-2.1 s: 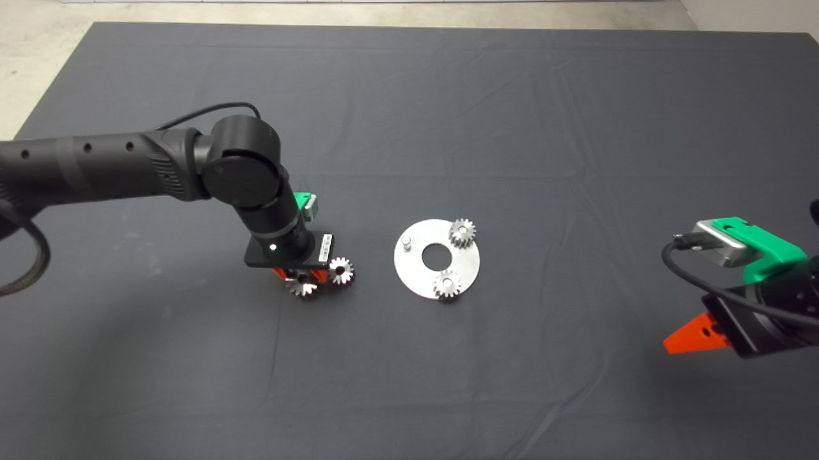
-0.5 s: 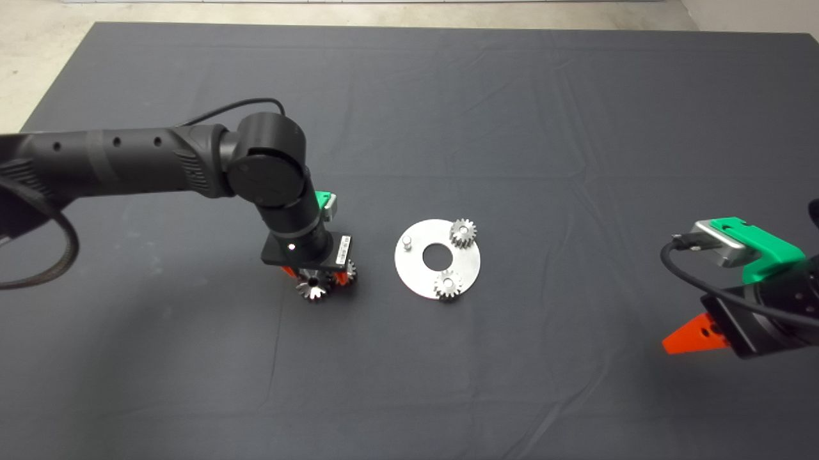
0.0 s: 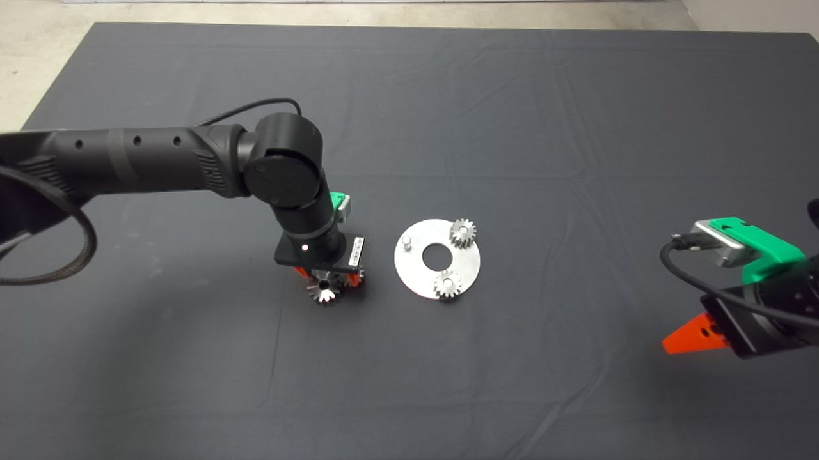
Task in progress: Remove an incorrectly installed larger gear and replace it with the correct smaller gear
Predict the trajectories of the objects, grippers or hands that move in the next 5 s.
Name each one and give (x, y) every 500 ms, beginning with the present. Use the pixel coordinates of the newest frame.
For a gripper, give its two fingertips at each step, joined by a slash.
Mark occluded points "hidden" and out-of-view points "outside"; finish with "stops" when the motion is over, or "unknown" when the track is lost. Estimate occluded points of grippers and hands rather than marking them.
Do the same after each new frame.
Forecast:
robot's left gripper: (318, 278)/(355, 281) (314, 276)/(351, 279) (273, 280)/(311, 281) (337, 284)/(374, 289) (353, 281)/(390, 285) (348, 271)/(384, 276) (348, 263)/(383, 269) (342, 252)/(378, 259) (325, 256)/(361, 262) (330, 258)/(366, 263) (337, 263)/(374, 268)

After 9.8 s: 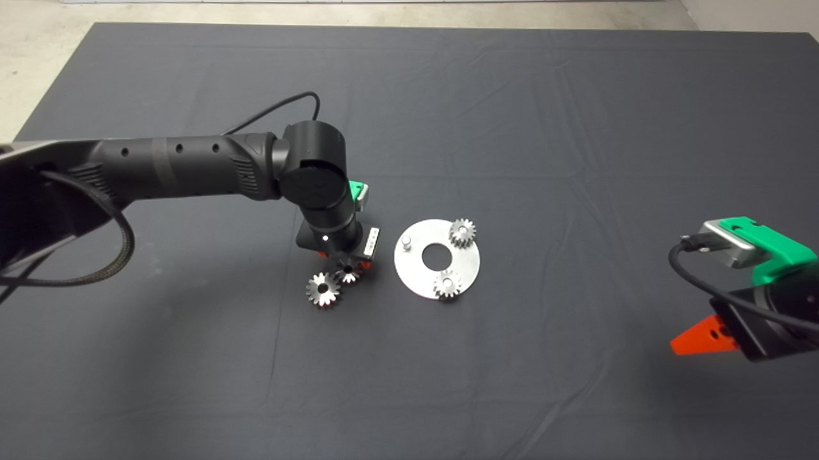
robot's left gripper: (333, 257)/(365, 262) (328, 257)/(361, 262) (330, 263)/(362, 267) (329, 270)/(362, 274) (331, 271)/(362, 274) (334, 274)/(362, 277) (338, 275)/(360, 278) stops

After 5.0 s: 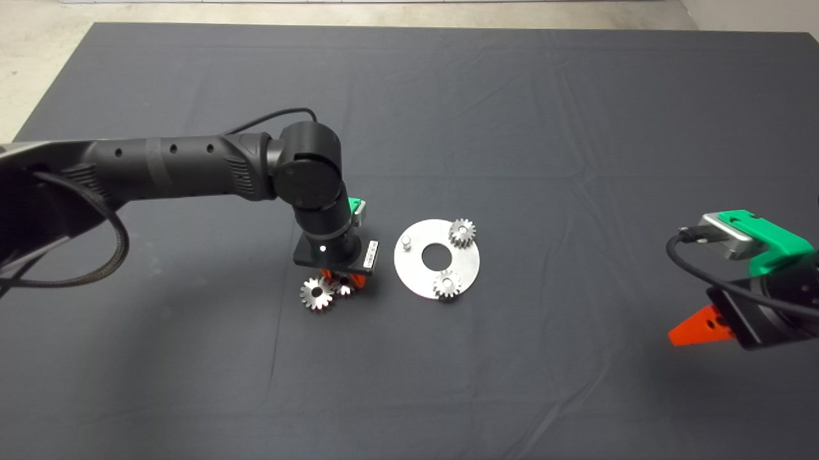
small silver gear: (343, 282) (343, 259) (363, 257) (384, 256) (391, 250) (397, 252) (401, 254) (402, 252) (409, 252) (408, 241) (406, 231)
robot's left gripper: (340, 281)/(356, 282) (338, 249)/(355, 250) (354, 254)/(372, 256) (385, 259)/(403, 261) (384, 240)/(401, 241) (396, 254)/(412, 256) (396, 252)/(412, 253) (397, 249)/(412, 251) (407, 249)/(423, 251) (406, 247)/(422, 249) (402, 227)/(418, 229)

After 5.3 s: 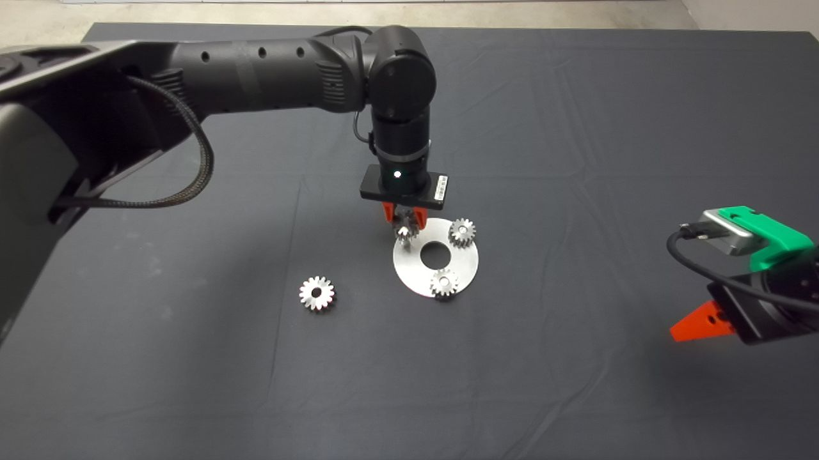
small silver gear: (406, 226) (411, 229) (410, 234) (409, 244) (409, 241) stops
robot's left gripper: (402, 223)/(418, 225) (407, 225)/(423, 227) (406, 230)/(422, 232) (406, 241)/(422, 243) (406, 239)/(421, 241) (404, 235)/(420, 237) stops

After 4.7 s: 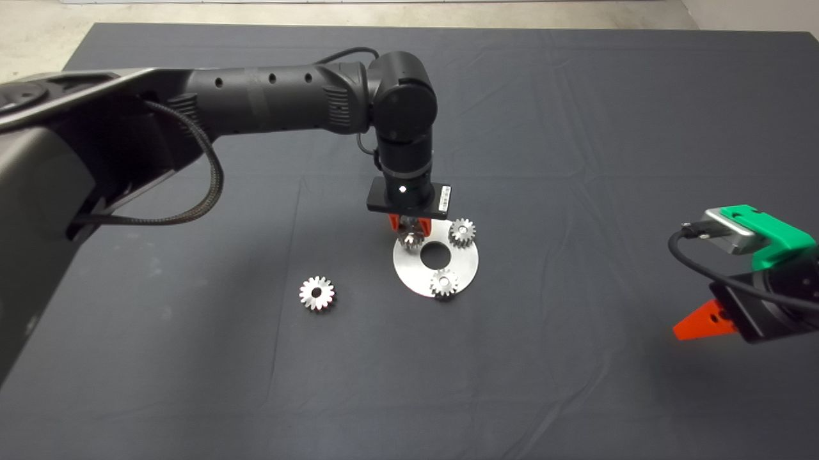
robot's left gripper: (408, 230)/(423, 231) (407, 231)/(423, 233) (401, 231)/(416, 233) (402, 231)/(417, 233) (402, 231)/(417, 233) (402, 231)/(417, 233) (402, 231)/(417, 233) (401, 231)/(418, 233) (399, 231)/(420, 233) (399, 231)/(419, 233) (382, 218)/(403, 220)
robot's right gripper: (685, 335)/(736, 327) (685, 335)/(736, 327) (685, 334)/(736, 326) (685, 334)/(736, 326) (685, 334)/(736, 326) (685, 334)/(736, 326) (685, 334)/(736, 326) (685, 334)/(736, 326) (685, 334)/(736, 326) (685, 333)/(736, 325) (687, 318)/(739, 310)

